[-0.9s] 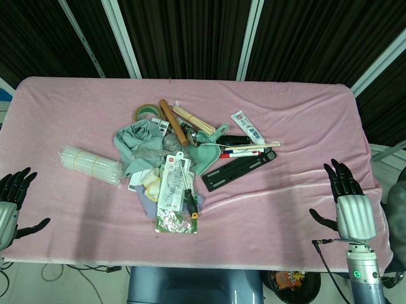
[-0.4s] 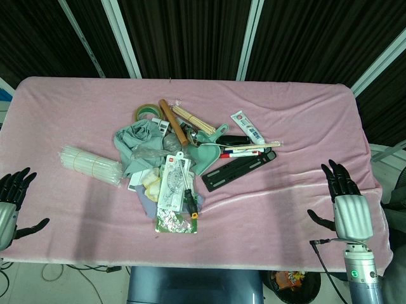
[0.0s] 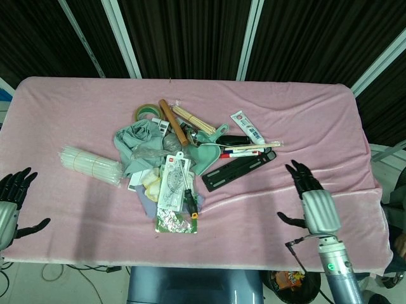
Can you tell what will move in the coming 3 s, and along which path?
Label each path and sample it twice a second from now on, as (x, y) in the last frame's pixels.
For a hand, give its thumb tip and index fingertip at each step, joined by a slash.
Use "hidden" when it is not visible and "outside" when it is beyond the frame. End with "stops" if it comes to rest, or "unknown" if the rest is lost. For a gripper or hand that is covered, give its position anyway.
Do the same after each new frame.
white correction tape blister pack: (174, 182) (174, 182) (174, 182) (173, 182) (172, 183) (180, 172) (206, 163)
screwdriver with black and yellow handle: (188, 193) (188, 193) (188, 193) (189, 194) (192, 203) (197, 208) (199, 210)
green and clear plastic packet: (177, 201) (177, 201) (177, 201) (176, 200) (174, 196) (169, 198) (167, 200)
right robot hand: (278, 213)/(285, 165) (219, 218)/(217, 170) (189, 225)/(187, 179) (182, 214)/(180, 175) (176, 206)/(176, 188) (183, 191)/(186, 184) (205, 185)/(210, 178)

